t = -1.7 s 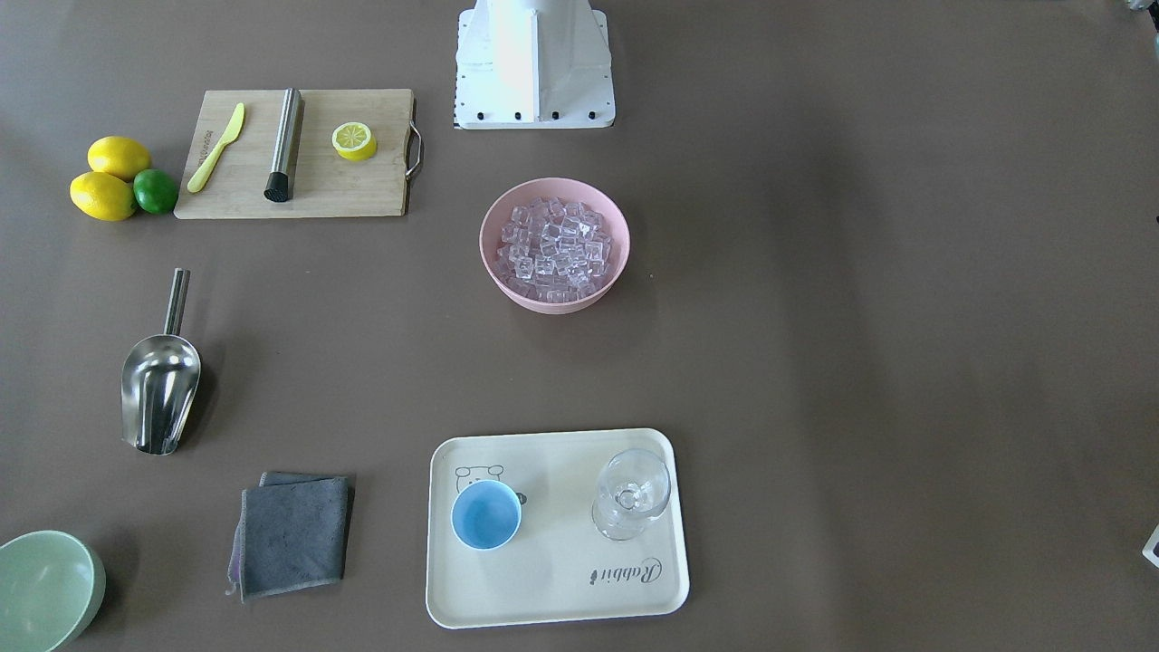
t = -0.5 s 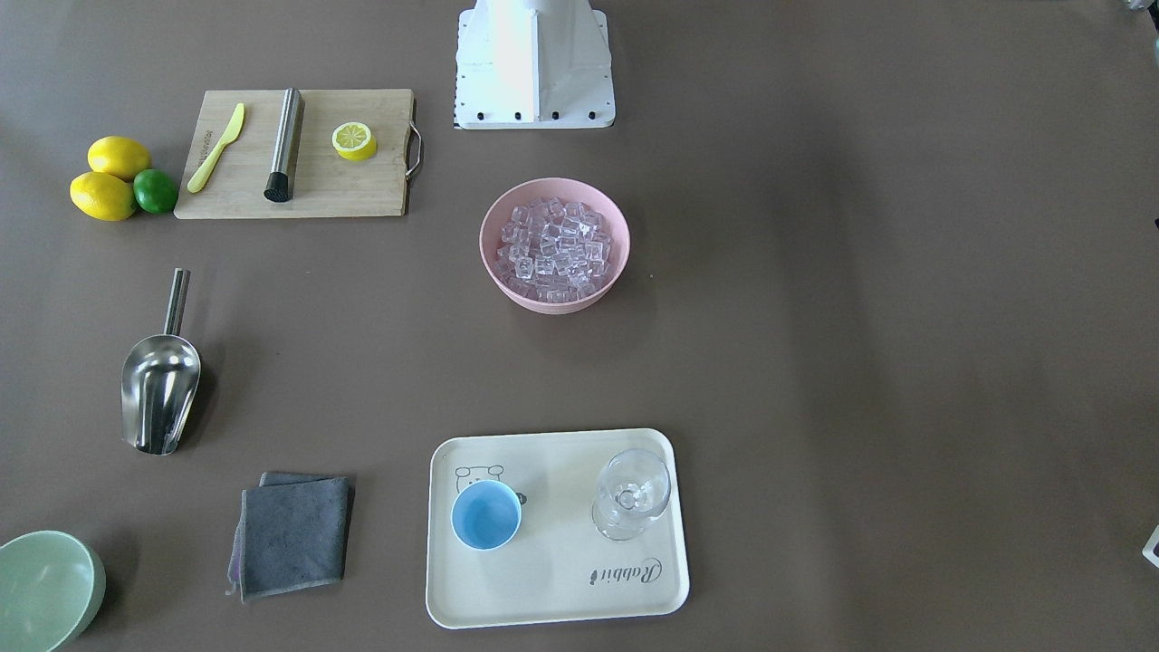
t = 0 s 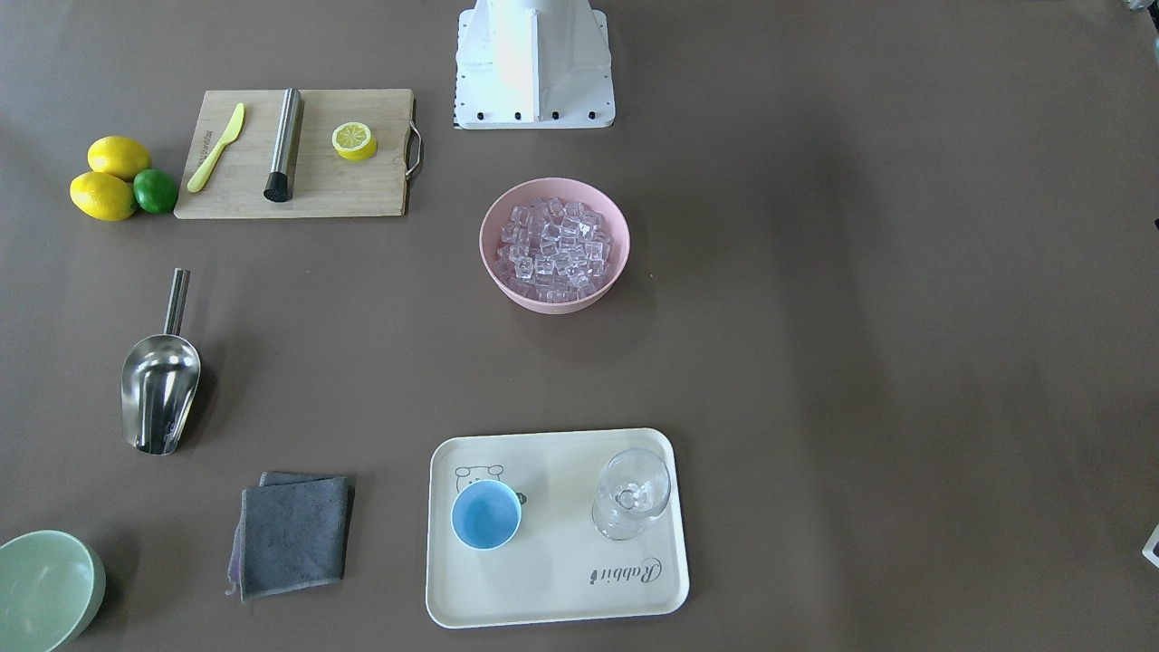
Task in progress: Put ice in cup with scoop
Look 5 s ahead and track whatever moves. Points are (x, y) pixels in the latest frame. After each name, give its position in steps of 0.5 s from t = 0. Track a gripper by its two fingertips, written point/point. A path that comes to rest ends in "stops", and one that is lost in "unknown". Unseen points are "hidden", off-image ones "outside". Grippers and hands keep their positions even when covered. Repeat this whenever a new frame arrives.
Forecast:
metal ice scoop: (161, 375) (161, 375) (161, 375) (161, 375) (161, 375) (161, 375) (158, 373) (134, 356) (110, 340) (134, 305) (191, 261)
robot's left gripper: outside/(1153, 229) outside/(1129, 241) (1112, 277)/(1047, 262) (989, 306)/(931, 272) (925, 296)/(875, 254) (894, 296)/(851, 248) (824, 282)/(793, 227) (745, 277)/(722, 219) (676, 258)/(660, 204) (651, 275)/(644, 225) (638, 299)/(631, 250)
robot's right gripper: outside outside (86, 283)/(17, 291) (169, 293)/(100, 302) (200, 302)/(134, 307) (208, 309)/(147, 312) (205, 313)/(170, 315) (179, 300)/(164, 302) (124, 273)/(105, 277) (117, 258)/(98, 266) (140, 222)/(125, 233)

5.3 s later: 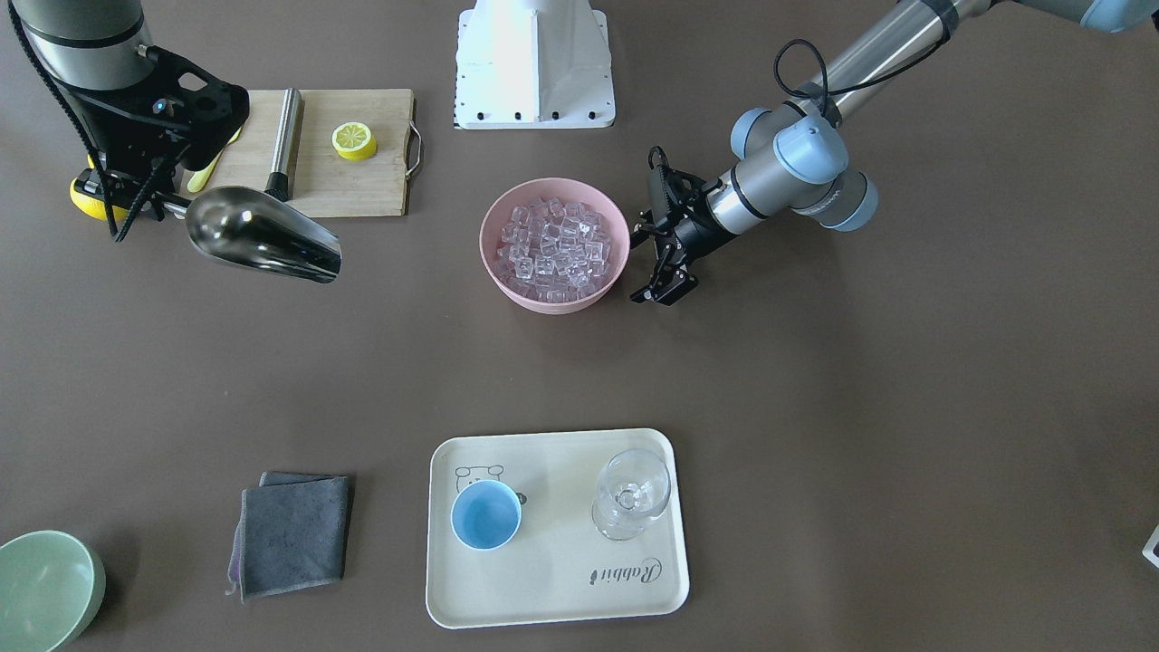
metal ice scoop: (244, 228) (312, 203) (380, 177) (415, 177) (427, 193) (439, 210) (450, 223) (459, 234) (469, 244) (463, 236) (458, 228)
robot's left gripper: (629, 301)/(621, 252) (614, 297)/(608, 247) (613, 297)/(607, 247) (611, 295)/(605, 246) (608, 292)/(602, 243) (608, 285)/(603, 236) (622, 280)/(616, 231) (626, 284)/(617, 234) (624, 293)/(615, 243) (617, 296)/(607, 246) (615, 297)/(605, 247)
robot's right gripper: (169, 204)/(158, 217) (231, 198)/(225, 213) (321, 161)/(320, 176) (337, 156)/(336, 171) (360, 174)/(359, 189) (372, 193)/(371, 207) (372, 200)/(371, 215) (386, 217)/(385, 231) (401, 225)/(401, 240) (403, 219)/(402, 234) (394, 197)/(393, 213)

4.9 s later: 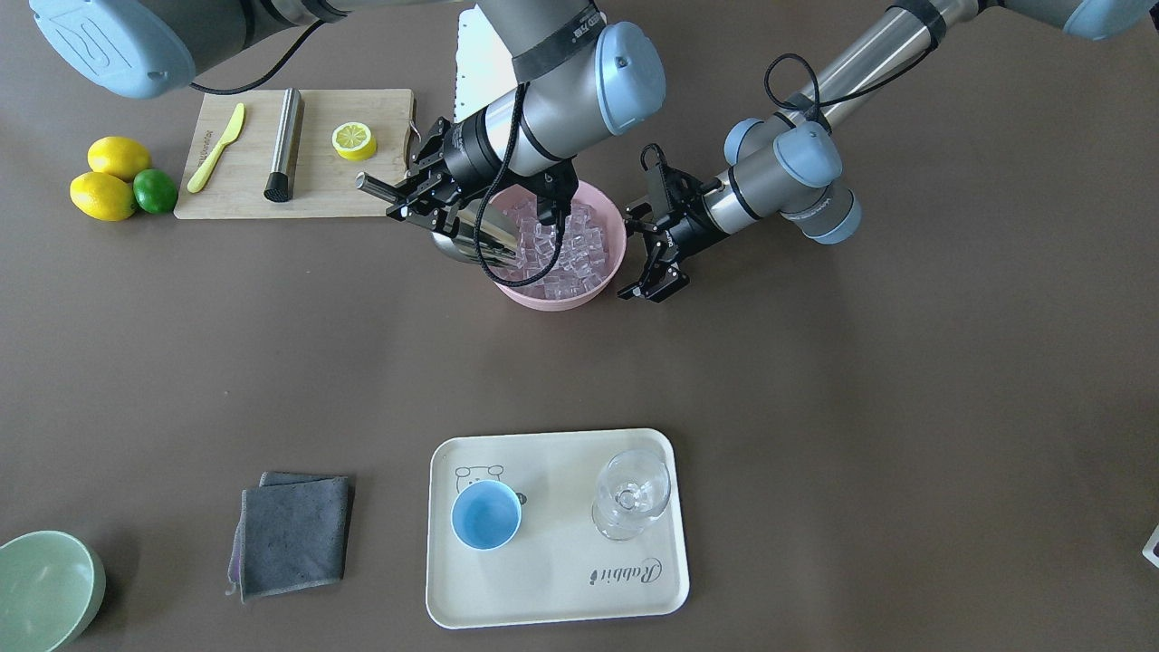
metal ice scoop: (458, 228) (461, 226) (464, 224) (470, 225) (482, 232) (494, 239) (501, 241) (499, 235) (497, 230) (502, 222) (509, 224)
robot's right gripper: (395, 200)/(394, 215) (387, 195)/(386, 211) (391, 196)/(389, 212) (411, 190)/(410, 205) (424, 197)/(423, 212) (439, 212)/(438, 227) (449, 221)/(448, 234) (438, 218)/(437, 231) (438, 216)/(436, 229) (442, 205)/(440, 218) (442, 208)/(438, 220)

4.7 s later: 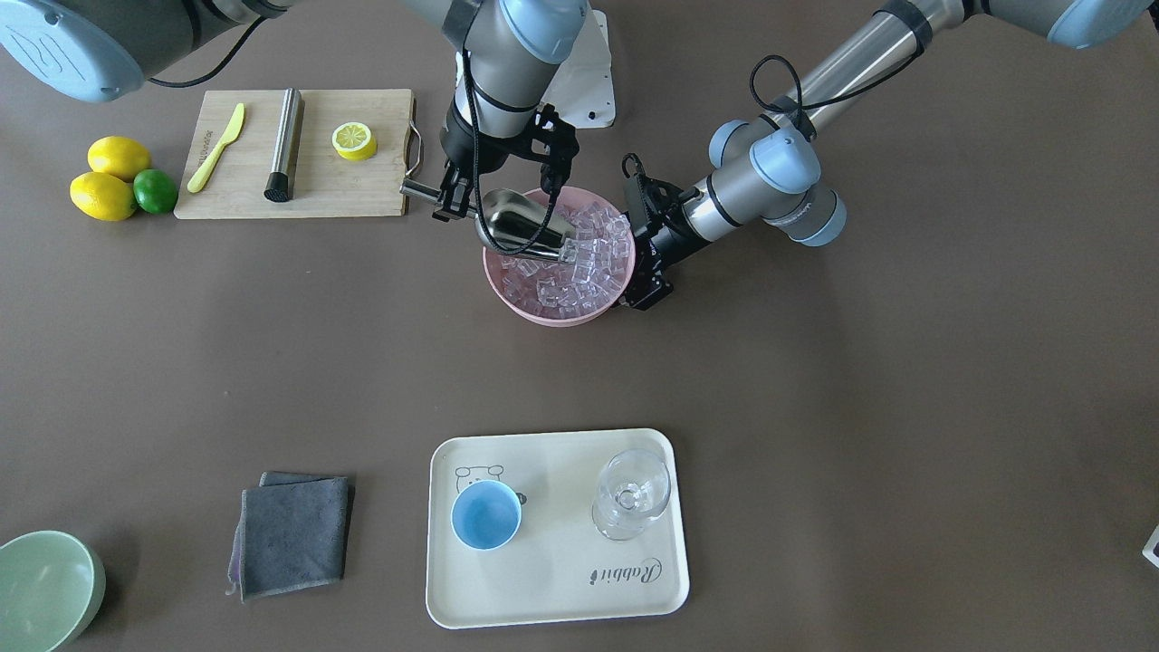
metal ice scoop: (505, 219) (511, 227) (517, 234) (523, 237) (530, 237) (536, 237) (537, 228) (535, 215) (532, 201) (555, 184) (557, 180)
robot's left gripper: (602, 306)/(592, 255) (602, 305)/(593, 255) (602, 305)/(593, 255) (602, 305)/(593, 255) (609, 302)/(600, 252) (620, 297)/(610, 247) (619, 297)/(609, 247) (620, 298)/(610, 248) (644, 311)/(631, 260) (694, 317)/(673, 265) (709, 321)/(686, 269)
robot's right gripper: (443, 204)/(441, 217) (443, 211)/(440, 223) (456, 220)/(453, 232) (465, 225)/(461, 237) (471, 229)/(467, 241) (471, 225)/(466, 236) (479, 217)/(474, 229) (464, 201)/(458, 212) (475, 197)/(467, 208) (504, 186)/(495, 198) (524, 184)/(514, 196)

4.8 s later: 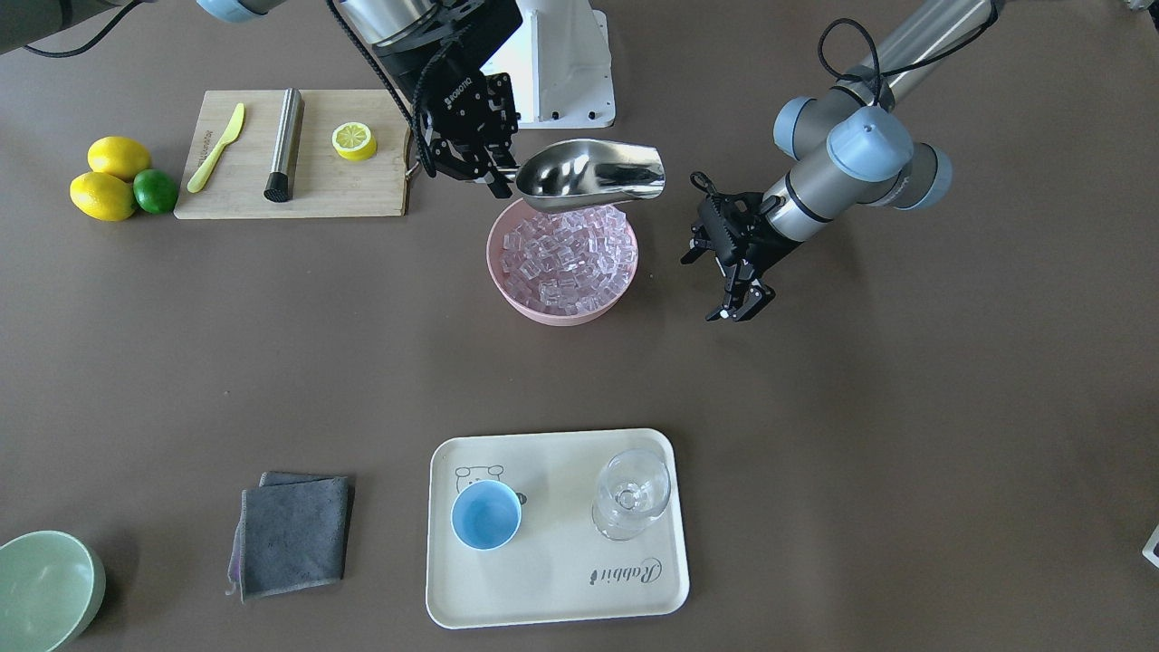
metal ice scoop: (569, 174) (537, 190) (506, 206) (476, 221) (465, 219) (454, 217) (454, 217) (472, 220) (490, 223) (502, 228) (508, 234)
robot's left gripper: (703, 319)/(681, 268) (714, 321)/(690, 269) (713, 320)/(690, 268) (712, 319)/(689, 267) (709, 317)/(686, 264) (672, 316)/(653, 261) (645, 308)/(630, 254) (625, 292)/(613, 238) stops
robot's right gripper: (518, 185)/(508, 197) (524, 190)/(514, 202) (492, 205)/(482, 217) (414, 183)/(404, 194) (368, 148)/(358, 160) (383, 158)/(374, 170) (385, 168)/(377, 182) (415, 165)/(408, 179) (433, 172)/(427, 186) (440, 195)/(435, 209) (450, 212)/(445, 226)

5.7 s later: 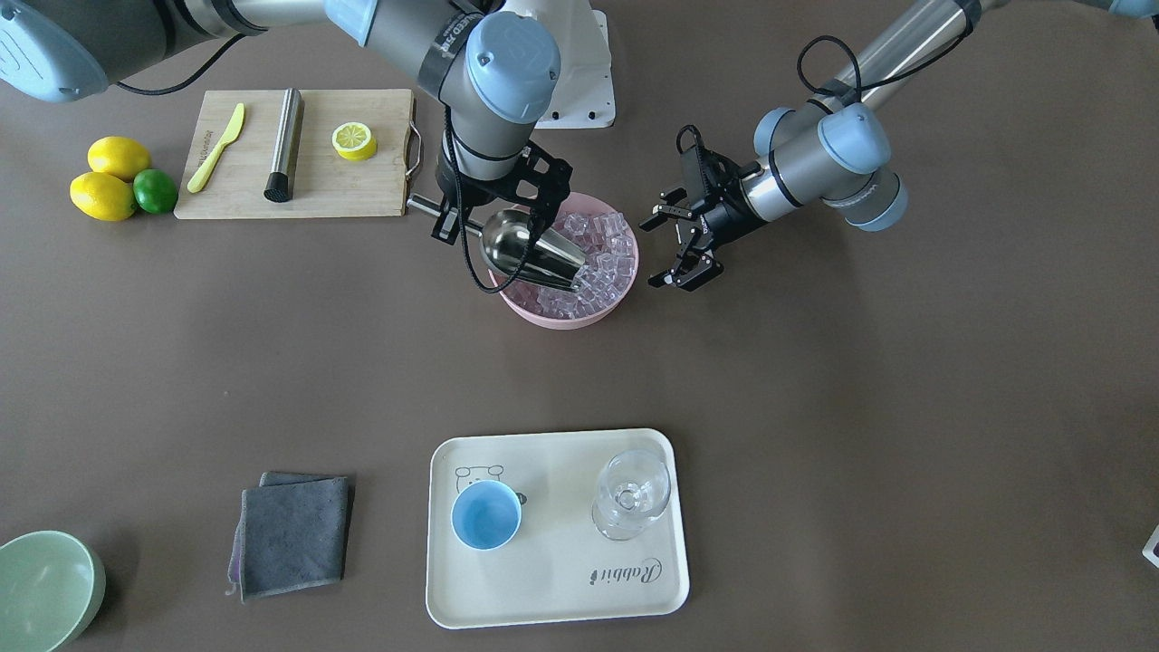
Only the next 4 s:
metal ice scoop: (516, 244) (521, 254) (530, 262) (545, 267) (557, 271) (563, 271) (550, 256) (519, 261) (476, 279)
robot's left gripper: (645, 285)/(637, 234) (654, 298)/(645, 247) (652, 301)/(643, 251) (651, 302)/(642, 252) (651, 301)/(642, 252) (652, 302)/(643, 253) (653, 304)/(645, 255) (670, 315)/(660, 264) (747, 320)/(727, 267)
robot's right gripper: (453, 218)/(448, 231) (454, 231)/(449, 244) (468, 236)/(463, 248) (485, 242)/(479, 254) (495, 249)/(489, 261) (504, 252)/(498, 264) (498, 238)/(491, 250) (455, 236)/(447, 249) (426, 258)/(415, 270)

